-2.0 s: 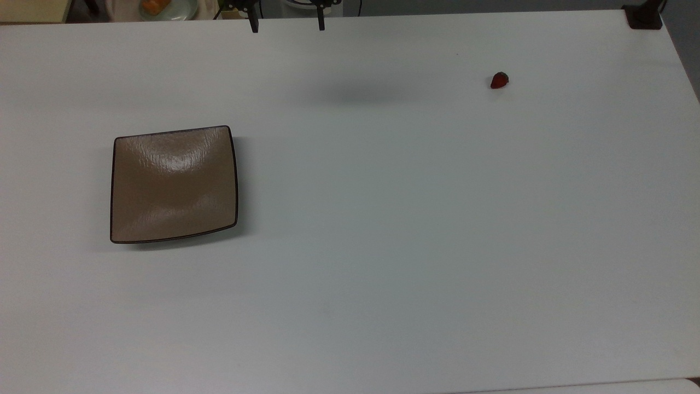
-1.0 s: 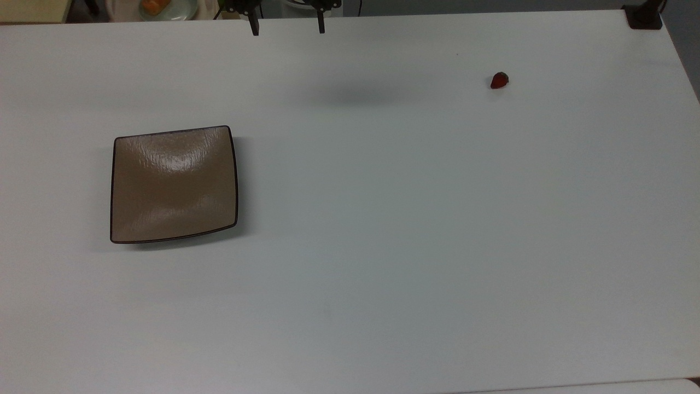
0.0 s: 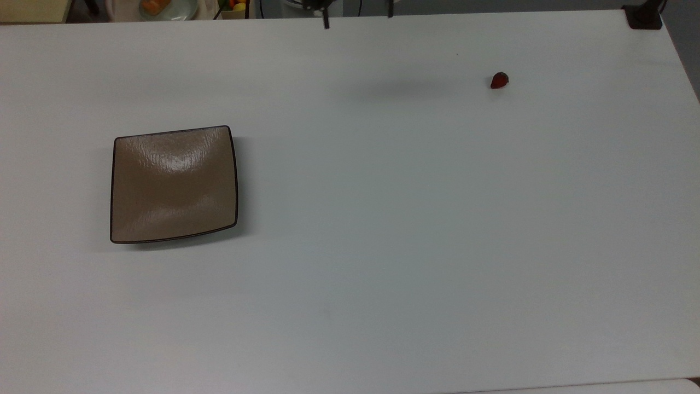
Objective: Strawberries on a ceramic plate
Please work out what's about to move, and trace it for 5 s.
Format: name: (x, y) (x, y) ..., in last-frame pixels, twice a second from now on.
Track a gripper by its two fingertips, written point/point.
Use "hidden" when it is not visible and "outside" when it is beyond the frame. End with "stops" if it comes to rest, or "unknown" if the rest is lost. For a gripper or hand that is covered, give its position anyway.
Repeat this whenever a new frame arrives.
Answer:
red strawberry: (500, 80) (500, 80) (500, 80) (500, 80) (500, 80) (500, 80) (500, 80) (499, 81) (493, 87) (459, 100) (406, 92)
gripper: (327, 25)/(384, 15) outside (467, 11)/outside (483, 44)/(526, 26) (481, 65)/(524, 56) (476, 75)/(518, 79) (475, 84)/(513, 90) (488, 86)/(514, 89) (490, 92)/(505, 94) (456, 108)/(472, 110) (400, 99)/(418, 100)

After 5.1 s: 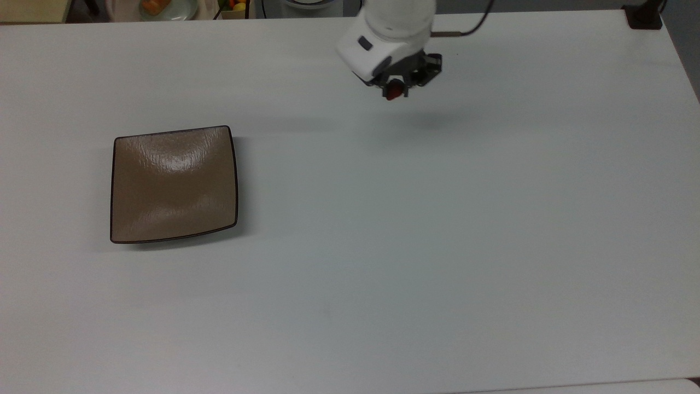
red strawberry: (395, 90) (306, 84) (236, 108) (205, 144) (188, 165) (174, 183) (167, 194) (160, 199) stops
gripper: (386, 94)/(404, 94) (294, 82)/(314, 80) (223, 115)/(243, 113) (198, 149)/(217, 148) (176, 172)/(195, 172) (166, 193)/(184, 193) (163, 199)/(185, 199) (145, 192)/(197, 193) (142, 131)/(198, 128) (155, 31)/(214, 27) (227, 1)/outside

